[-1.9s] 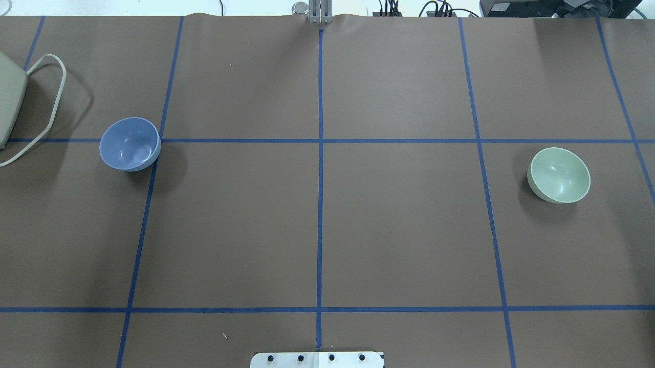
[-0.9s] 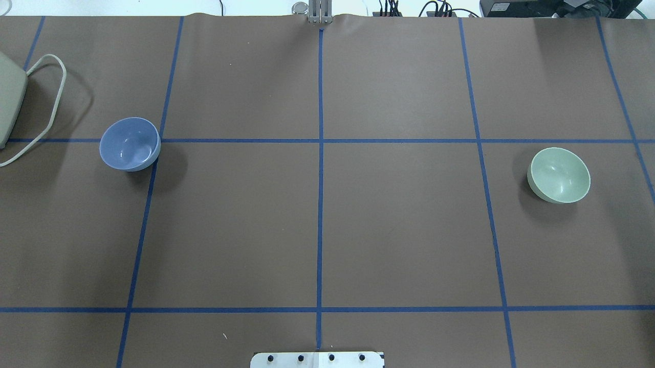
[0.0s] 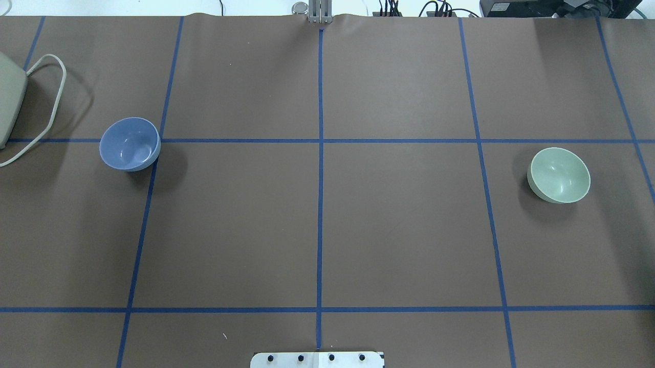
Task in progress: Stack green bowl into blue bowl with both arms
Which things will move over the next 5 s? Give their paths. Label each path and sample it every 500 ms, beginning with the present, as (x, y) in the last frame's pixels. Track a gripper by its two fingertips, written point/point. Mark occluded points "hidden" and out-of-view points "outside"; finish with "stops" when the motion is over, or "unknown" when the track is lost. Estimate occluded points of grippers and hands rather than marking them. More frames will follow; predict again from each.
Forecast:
blue bowl: (130, 144) (130, 144) (130, 144) (130, 144) (132, 143) (143, 136) (173, 140) (234, 161) (295, 181) (321, 191) (322, 193)
robot's left gripper: outside outside/(11, 92) (61, 115)/(96, 122) (94, 128)/(123, 133) (101, 131)/(121, 135) (117, 133)/(119, 134) (146, 121)/(148, 121) (242, 155)/(243, 155) (288, 182)/(289, 182) (295, 188)/(297, 188) (290, 186)/(298, 187)
robot's right gripper: outside outside (647, 120)/outside stops

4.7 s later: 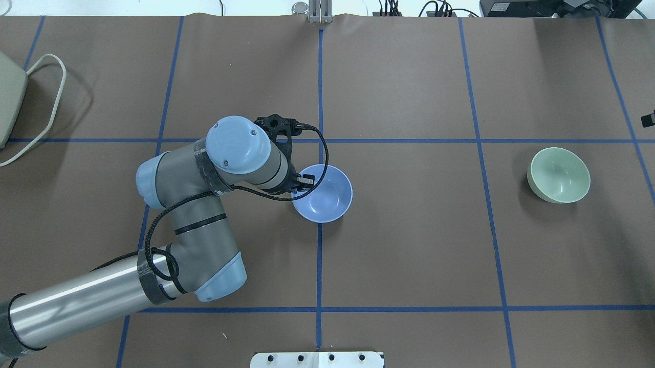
green bowl: (559, 175) (559, 175) (559, 175) (559, 175) (559, 175) (559, 175) (559, 174) (555, 170) (516, 146) (436, 126) (362, 148)
robot's left gripper: (294, 189)/(296, 189) (277, 177)/(301, 179) (159, 109)/(198, 119) outside/(4, 53) outside outside outside outside outside outside outside
robot's right gripper: (644, 121)/outside (644, 122)/outside (642, 129)/outside (612, 150)/(649, 141) (592, 166)/(626, 155) (572, 167)/(601, 157) (578, 167)/(587, 164) (579, 166)/(580, 165) (548, 138)/(550, 138) (465, 124)/(467, 124) (376, 155)/(379, 156)

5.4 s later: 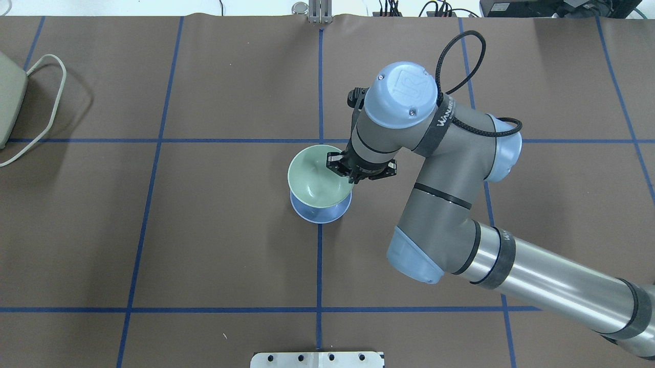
green bowl: (321, 176) (319, 191) stops
robot's right gripper: (353, 179)/(355, 179) (350, 194)/(353, 194) (350, 196)/(352, 196) (350, 196)/(351, 196) (347, 193)/(354, 193) (364, 137)/(401, 143) (475, 80)/(515, 82) (599, 107)/(641, 106) outside outside outside

